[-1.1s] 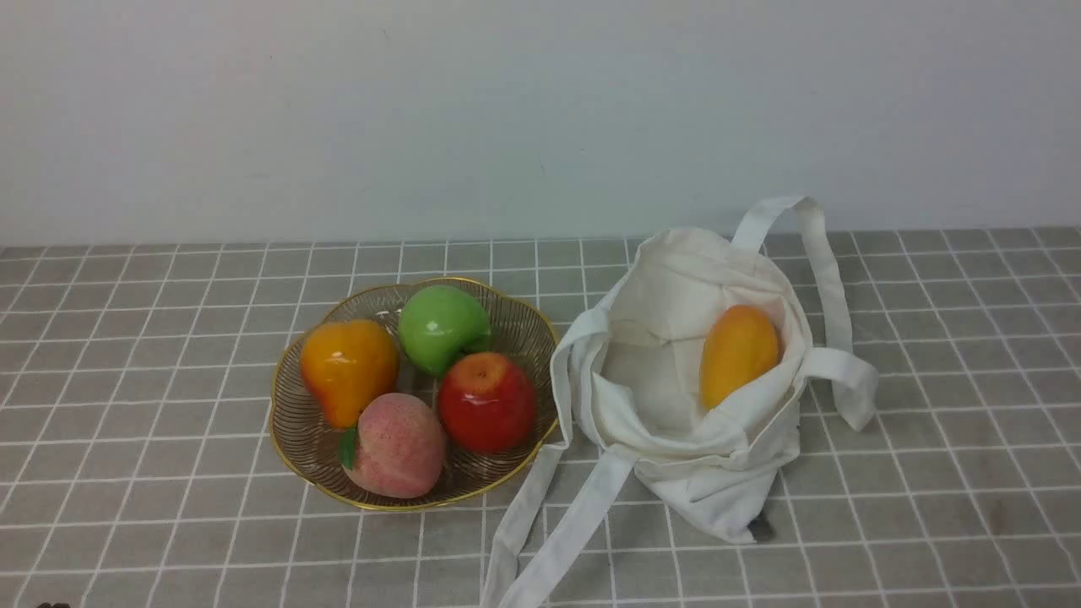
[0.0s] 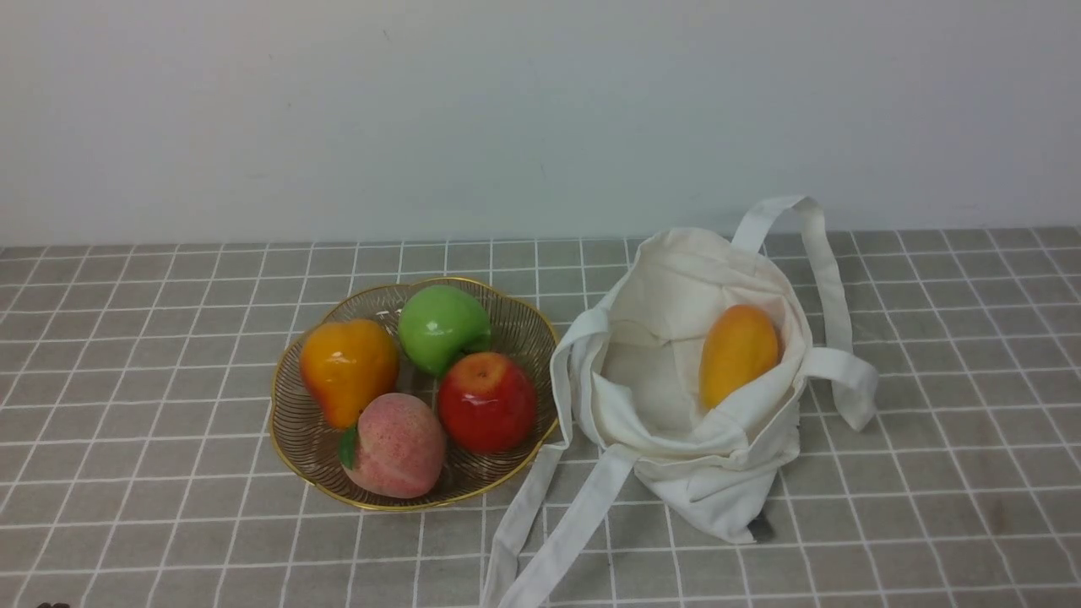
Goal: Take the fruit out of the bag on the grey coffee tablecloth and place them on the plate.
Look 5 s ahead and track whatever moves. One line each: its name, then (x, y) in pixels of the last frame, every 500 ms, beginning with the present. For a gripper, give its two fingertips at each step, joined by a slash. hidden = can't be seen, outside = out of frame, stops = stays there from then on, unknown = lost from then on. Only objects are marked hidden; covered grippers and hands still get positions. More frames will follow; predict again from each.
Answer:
yellow-orange mango: (740, 363) (740, 363) (740, 363) (740, 363) (740, 363) (740, 363) (740, 363) (739, 361) (745, 329) (695, 279) (505, 304)
robot's right gripper: outside outside outside outside (868, 476)/(868, 476) (718, 342)/(726, 341) (696, 331)/(748, 323) (698, 360)/(780, 357) (702, 371)/(766, 365) (715, 245)/(788, 246) (450, 328)/(513, 300)

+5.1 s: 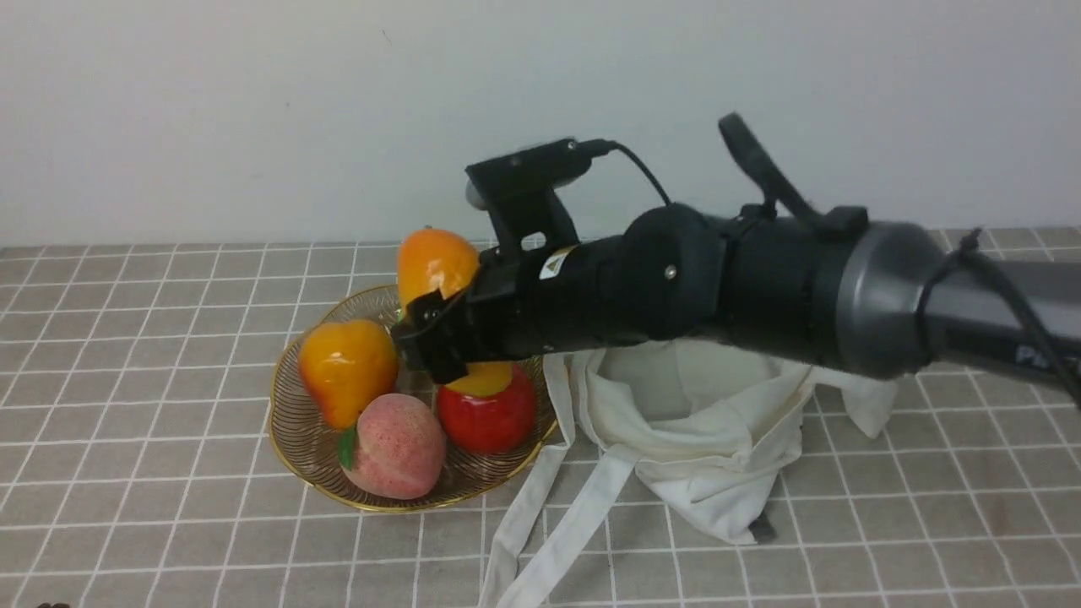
yellow-orange mango: (454, 311) (432, 350) (435, 394) (442, 407) stops
red apple: (486, 402) (498, 382) (504, 357) stops
pink peach: (394, 446) (374, 445) (357, 443) stops
robot's right gripper: (410, 336)/(474, 307) (378, 336)/(460, 304) (447, 300)/(502, 277) (908, 162)/(908, 162) outside outside outside outside outside outside outside

